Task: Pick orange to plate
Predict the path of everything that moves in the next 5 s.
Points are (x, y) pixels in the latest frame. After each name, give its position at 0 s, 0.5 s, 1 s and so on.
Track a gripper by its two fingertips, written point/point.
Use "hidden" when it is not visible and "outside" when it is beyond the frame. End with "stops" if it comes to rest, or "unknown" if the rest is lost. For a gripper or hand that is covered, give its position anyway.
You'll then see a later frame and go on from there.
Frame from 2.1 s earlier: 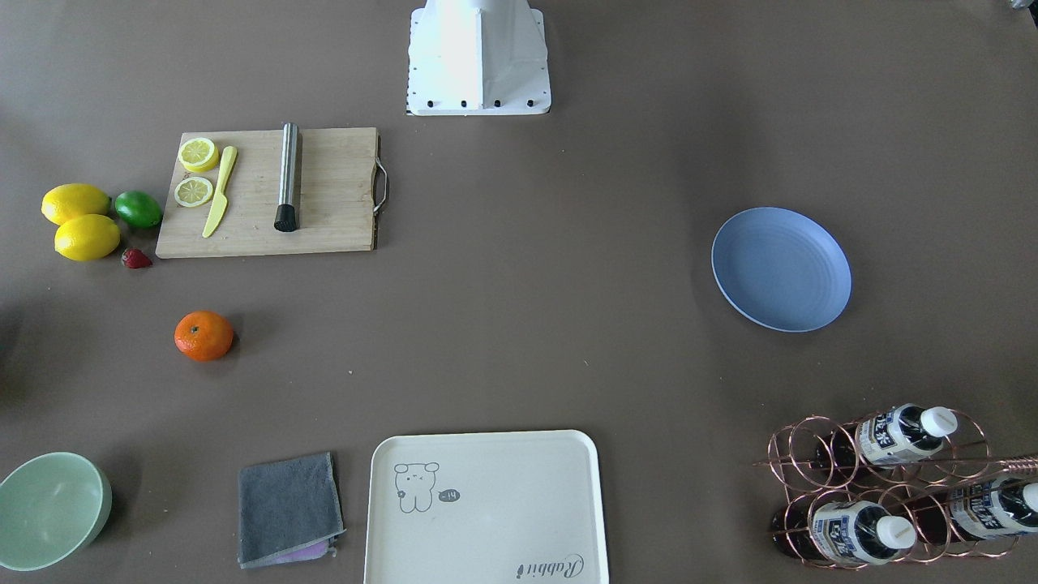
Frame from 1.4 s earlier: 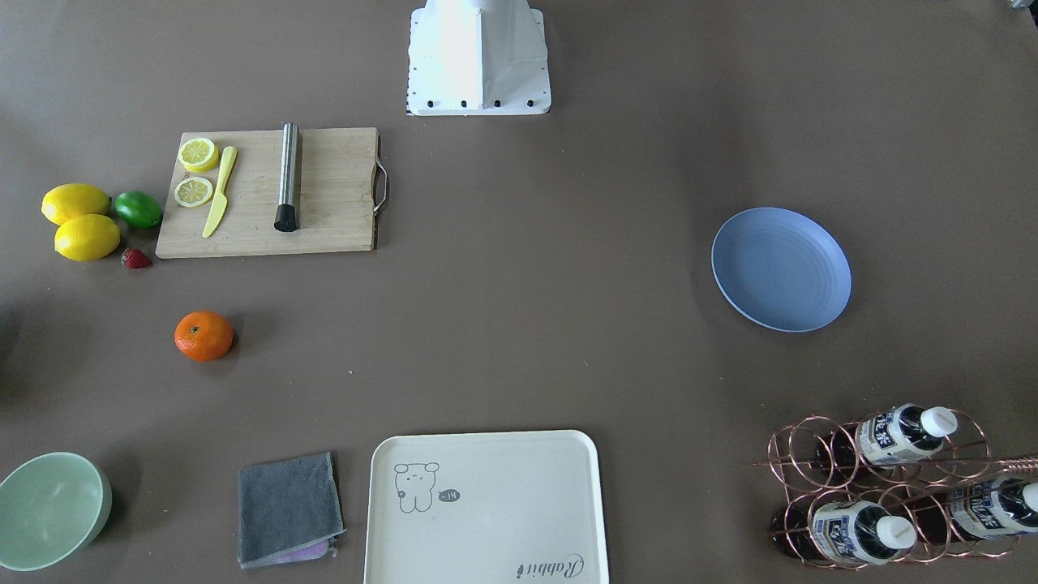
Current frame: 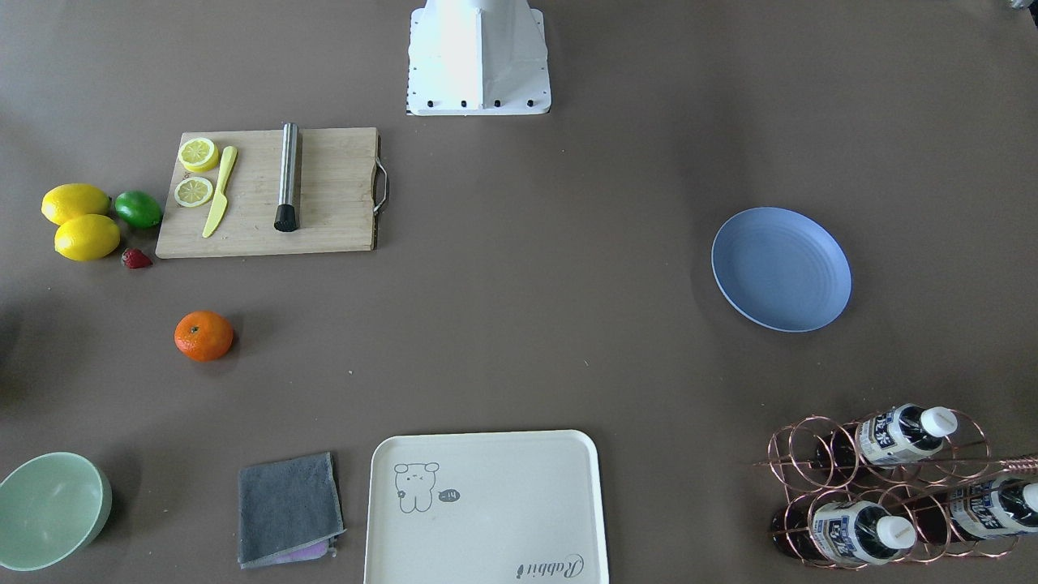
robot's left gripper: outside outside outside outside outside outside outside outside outside (1000, 219)/(949, 211) (954, 248)/(903, 243)

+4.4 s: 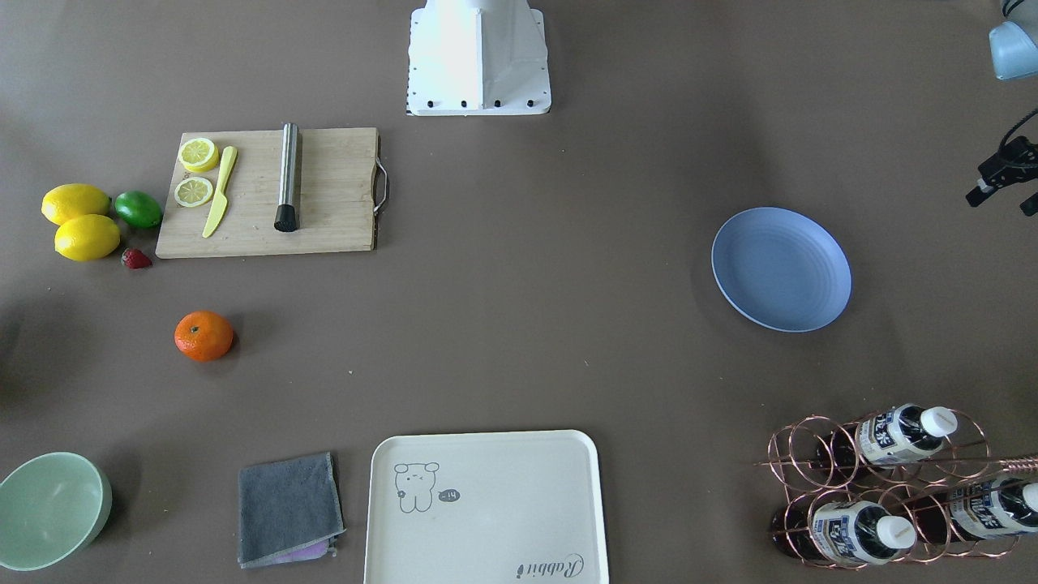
blue plate: (782, 269) (782, 269) (782, 269) (781, 269) (781, 267) (780, 266) (772, 266) (720, 268) (629, 270) (539, 273) (503, 270)
robot's left gripper: (1024, 212)/(972, 203) (967, 239)/(917, 232) (916, 266)/(867, 261) (875, 270)/(828, 263) (860, 268)/(816, 261) (835, 268)/(828, 267) (834, 267)/(829, 266) (815, 263)/(812, 263) (732, 265)/(730, 265) (597, 263)/(595, 264) (561, 253)/(558, 253)
robot's right gripper: outside outside outside (3, 260)/outside (8, 259)/outside (11, 257)/outside (13, 255)/outside (25, 261)/outside (92, 271)/(20, 277) (176, 296)/(105, 299) (211, 331)/(146, 333)

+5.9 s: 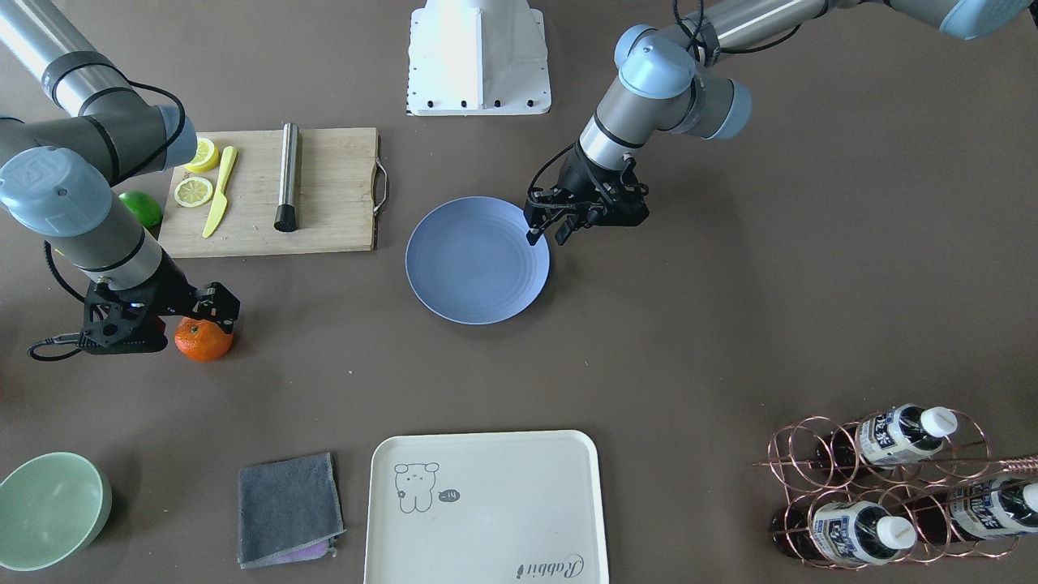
orange: (203, 336) (203, 337) (220, 337) (290, 313) (375, 281) (461, 249) (470, 251) (473, 256) stops
robot's left gripper: (555, 243)/(531, 243) (572, 242)/(526, 242) (583, 251)/(536, 252) (682, 278)/(629, 275) (820, 270)/(762, 265) (881, 263)/(825, 260) (909, 261)/(855, 262) (921, 255)/(868, 254) (975, 245)/(918, 244) outside/(1017, 207) outside
robot's right gripper: (230, 329)/(168, 332) (234, 332)/(175, 334) (242, 335)/(193, 339) (342, 310)/(291, 314) (437, 274)/(390, 279) (489, 244)/(445, 250) (501, 255)/(459, 261) (503, 260)/(448, 266) (465, 243)/(399, 248) (276, 239)/(198, 248) (23, 252)/outside

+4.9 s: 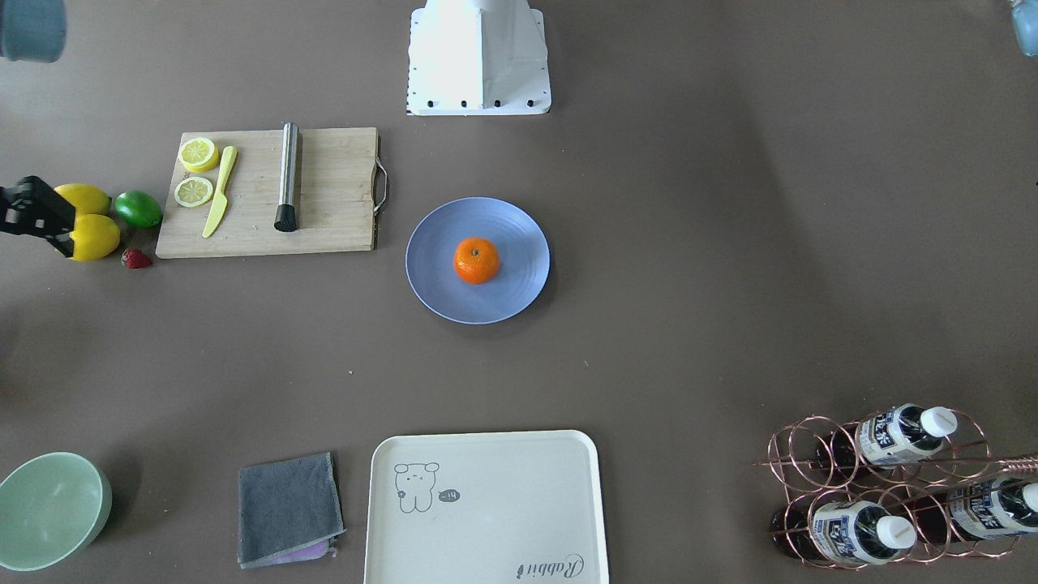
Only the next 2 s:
robot's right gripper: (69, 251)/outside outside outside outside outside

